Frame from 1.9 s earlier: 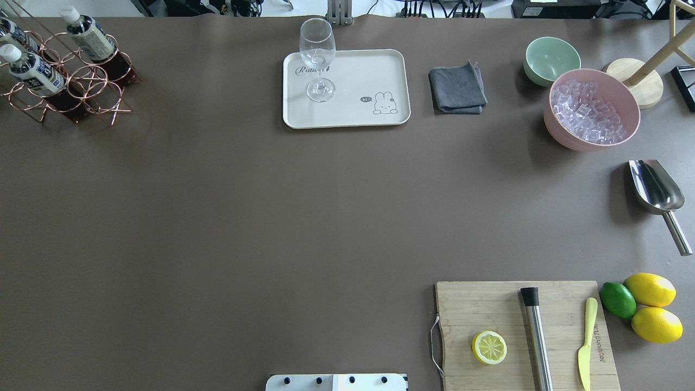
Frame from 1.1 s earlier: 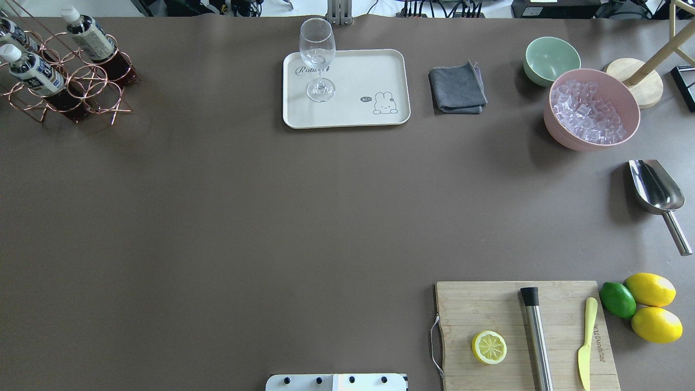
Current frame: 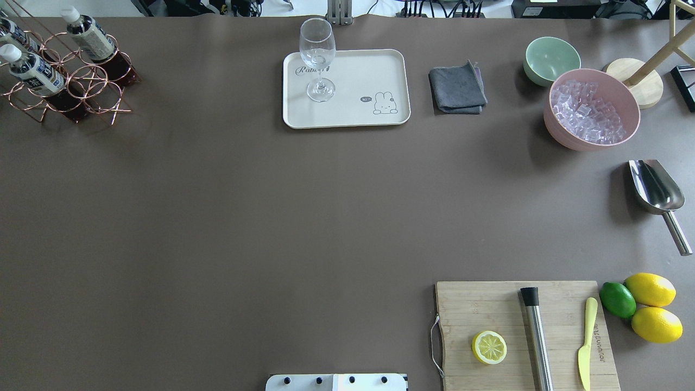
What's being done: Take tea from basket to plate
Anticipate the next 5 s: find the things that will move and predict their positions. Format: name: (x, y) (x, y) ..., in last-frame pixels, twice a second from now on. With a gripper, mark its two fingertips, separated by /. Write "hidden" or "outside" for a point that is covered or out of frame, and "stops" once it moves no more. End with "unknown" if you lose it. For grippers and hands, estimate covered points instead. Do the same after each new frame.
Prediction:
copper wire basket: (65, 74) (65, 74) (65, 74) (60, 75) (54, 62) (46, 63) (54, 73) (104, 101) (166, 148) (222, 182) (250, 213)
tea bottle with white cap: (99, 48) (99, 48) (98, 48) (94, 48) (85, 31) (74, 30) (86, 41) (154, 71) (225, 122) (279, 158) (304, 187)
tea bottle with white cap: (46, 84) (46, 84) (45, 84) (40, 85) (29, 73) (16, 80) (25, 95) (90, 113) (161, 160) (220, 200) (249, 230)
tea bottle with white cap: (22, 42) (22, 42) (21, 43) (15, 44) (8, 31) (3, 22) hidden (56, 60) (125, 109) (177, 147) (205, 182)
robot's left gripper: outside outside outside outside outside outside outside outside (110, 43)/(107, 57) (173, 101)/(171, 115) (210, 141)/(208, 156)

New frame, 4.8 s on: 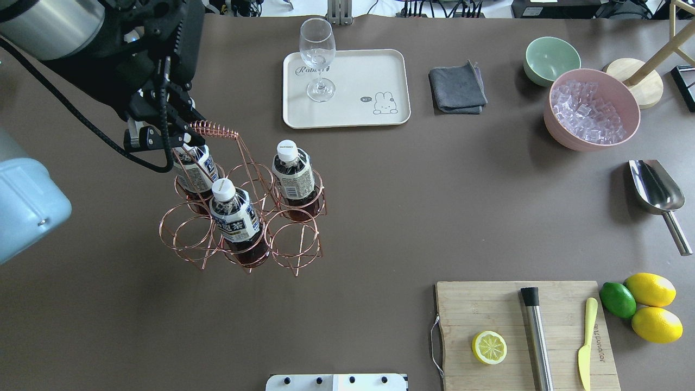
copper wire basket: (242, 206) (267, 226) (294, 232) (296, 241) stops
tea bottle with white cap: (296, 181) (319, 198) (342, 201) (344, 213) stops
tea bottle with white cap: (240, 224) (266, 242) (293, 248) (296, 256) stops
tea bottle with white cap: (197, 174) (222, 198) (251, 207) (250, 213) stops
robot's left gripper: (199, 128)/(197, 143) (235, 161)/(234, 175) (265, 177)/(265, 192) (280, 183)/(280, 197) (284, 181)/(284, 195) (283, 180)/(283, 194) (280, 178)/(281, 192) stops
robot's right gripper: outside (625, 110)/(665, 102) (494, 81)/(528, 69) (412, 100)/(444, 89) (383, 162)/(416, 143) (361, 196)/(394, 171) (350, 215)/(384, 185) (340, 215)/(373, 181) (335, 203)/(366, 171) (331, 202)/(362, 171) (325, 204)/(354, 175)

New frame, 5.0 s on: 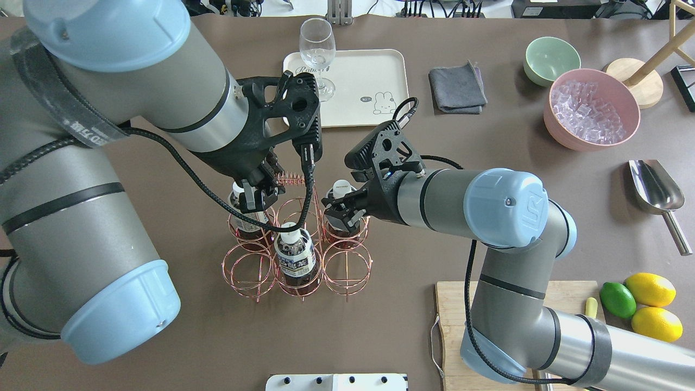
copper wire basket: (296, 239) (296, 239) (296, 239) (296, 239) (296, 239) (296, 239) (297, 238) (299, 236) (301, 233) (306, 214) (281, 186)
tea bottle with white cap: (343, 212) (343, 211) (349, 203) (355, 192) (412, 117) (421, 96) (427, 22) (396, 22) (380, 37) (379, 49) (384, 59)
tea bottle with white cap: (296, 256) (296, 256) (296, 256) (296, 256) (296, 256) (296, 256) (296, 255) (299, 254) (301, 252) (305, 230) (279, 203)
tea bottle with white cap: (250, 213) (250, 215) (250, 215) (250, 215) (250, 215) (250, 215) (250, 214) (251, 214) (251, 212) (260, 193) (230, 165)
robot's left gripper: (276, 177)/(276, 191) (275, 178)/(275, 192) (275, 178)/(275, 192) (275, 178)/(275, 192) (275, 177)/(275, 191) (274, 175)/(275, 189) (273, 174)/(274, 188) (273, 173)/(273, 187) (273, 173)/(273, 187) (264, 153)/(265, 167) (232, 110)/(233, 125)
robot's right gripper: (324, 204)/(355, 175) (332, 193)/(344, 181) (338, 180)/(352, 168) (361, 127)/(377, 117) (438, 35)/(454, 28) outside outside outside (376, 7)/(390, 3) (377, 15)/(391, 11) (379, 26)/(393, 21)

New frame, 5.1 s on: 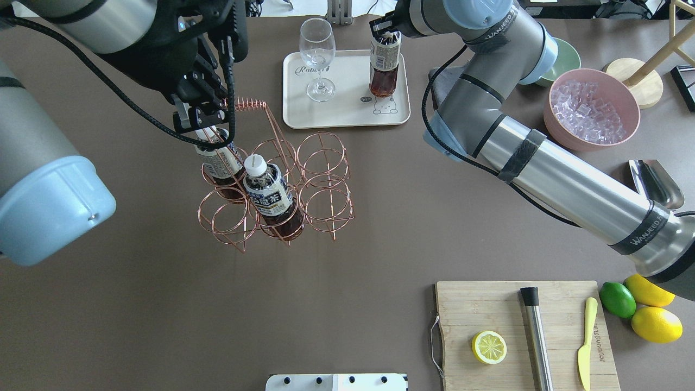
copper wire basket: (275, 180) (251, 155) (175, 97) (65, 53) (63, 65) (57, 50) (61, 62) (57, 68) (55, 72) (61, 73) (67, 73)
tea bottle with white cap: (273, 198) (248, 172) (171, 113) (52, 58) (39, 68) (37, 56) (40, 68) (36, 71) (35, 74) (41, 77) (47, 80)
tea bottle with white cap: (221, 160) (197, 135) (113, 80) (3, 51) (4, 31) (3, 23) (5, 30) (8, 35) (11, 39) (17, 40) (23, 41)
robot's left gripper: (221, 100)/(221, 114) (116, 29)/(117, 44) outside outside outside outside outside outside stops
robot's right gripper: (378, 27)/(392, 22) (366, 34)/(402, 21) (372, 26)/(410, 12) (425, 1)/outside (585, 6)/outside outside outside outside outside outside outside

